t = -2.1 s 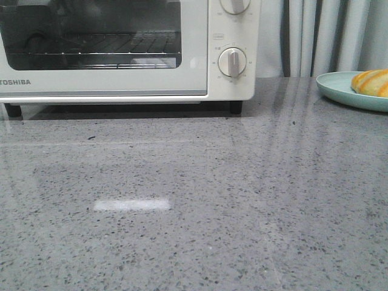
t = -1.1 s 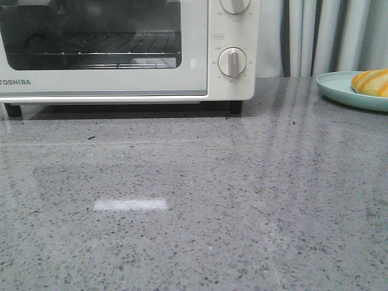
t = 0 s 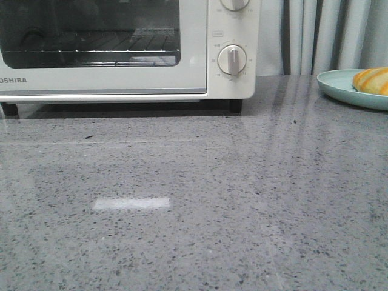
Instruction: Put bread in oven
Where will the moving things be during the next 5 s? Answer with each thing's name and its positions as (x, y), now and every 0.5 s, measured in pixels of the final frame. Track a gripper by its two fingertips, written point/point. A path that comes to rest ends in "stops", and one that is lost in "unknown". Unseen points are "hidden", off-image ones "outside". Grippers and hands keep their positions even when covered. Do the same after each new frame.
oven door with glass window: (103, 44) (103, 44) (103, 44) (103, 44) (103, 48) (102, 67) (102, 97) (102, 121) stops
left gripper: outside outside outside outside (86, 29)/(84, 50) (71, 55)/(71, 76) (41, 48)/(39, 62) (15, 7)/(5, 12) outside outside outside
right gripper: outside outside outside outside outside outside outside outside outside (369, 85)/(387, 78) (380, 87)/(387, 78)

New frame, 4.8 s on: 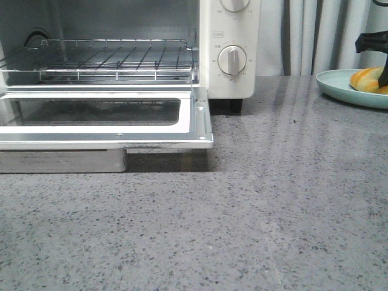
golden croissant bread: (376, 81) hidden hidden (69, 41) (72, 46) stops
right gripper: (380, 87)/(387, 78) outside outside (78, 41)/(44, 25) (77, 49)/(48, 40) (61, 45)/(46, 32) (35, 12)/(50, 17) outside outside outside outside

